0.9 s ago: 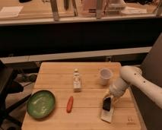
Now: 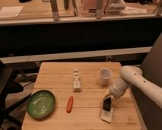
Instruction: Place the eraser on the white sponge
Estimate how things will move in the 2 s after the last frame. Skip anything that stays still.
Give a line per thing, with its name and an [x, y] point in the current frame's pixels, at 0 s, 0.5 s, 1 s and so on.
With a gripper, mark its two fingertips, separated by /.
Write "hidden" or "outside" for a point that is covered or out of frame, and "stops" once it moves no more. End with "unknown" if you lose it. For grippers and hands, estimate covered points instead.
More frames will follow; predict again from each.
black eraser: [107, 104] [108, 104] [109, 106] [108, 107] [108, 108]
robot's right gripper: [108, 104]/[105, 102] [108, 104]/[105, 102] [113, 107]/[102, 101] [117, 109]/[100, 100] [117, 108]/[101, 100]

